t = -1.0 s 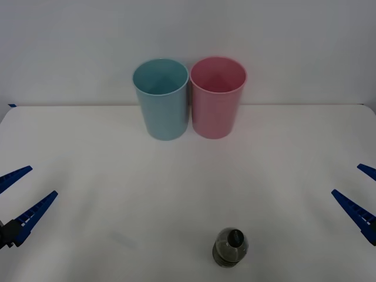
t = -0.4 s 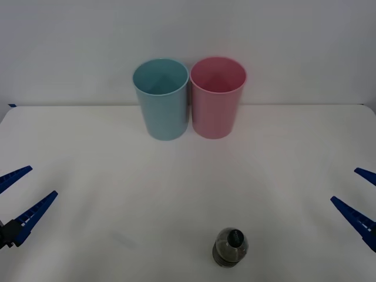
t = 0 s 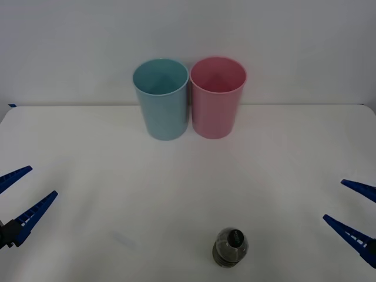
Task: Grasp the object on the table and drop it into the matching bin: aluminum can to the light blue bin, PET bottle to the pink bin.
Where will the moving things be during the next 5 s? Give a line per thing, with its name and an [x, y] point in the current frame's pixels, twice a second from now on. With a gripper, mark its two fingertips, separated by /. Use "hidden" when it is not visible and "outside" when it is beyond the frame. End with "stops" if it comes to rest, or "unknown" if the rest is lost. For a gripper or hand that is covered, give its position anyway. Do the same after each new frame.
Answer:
PET bottle with black cap: [230, 247] [230, 247] [230, 247] [230, 247] [230, 247] [230, 247] [230, 247] [231, 244] [232, 241] [236, 226] [244, 189]
robot's right gripper: [329, 217]/[345, 185] [321, 242]/[329, 202] [308, 260]/[313, 215] [283, 270]/[287, 224] [257, 272]/[262, 227] [235, 274]/[242, 229] [220, 269]/[229, 226] [221, 254]/[225, 234] [222, 245]/[223, 237] [226, 233]/[228, 225] [229, 193]/[232, 186]

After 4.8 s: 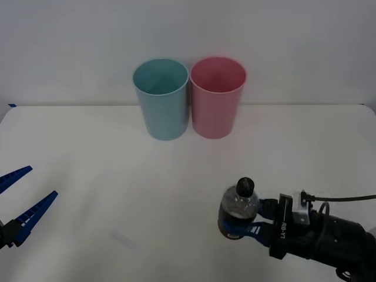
PET bottle with black cap: [239, 210] [251, 158] [262, 106] [255, 67] [235, 46] [224, 36] [218, 57] [216, 98] hidden hidden hidden
robot's right gripper: [227, 212]/[229, 205] [236, 164]/[239, 158] [250, 107]/[255, 102] [240, 71]/[245, 66] [223, 51]/[227, 47] [212, 41]/[217, 37] [208, 39]/[219, 33] [201, 48]/[228, 29] [216, 79]/[243, 54] [249, 121]/[273, 93] [281, 162]/[303, 127]

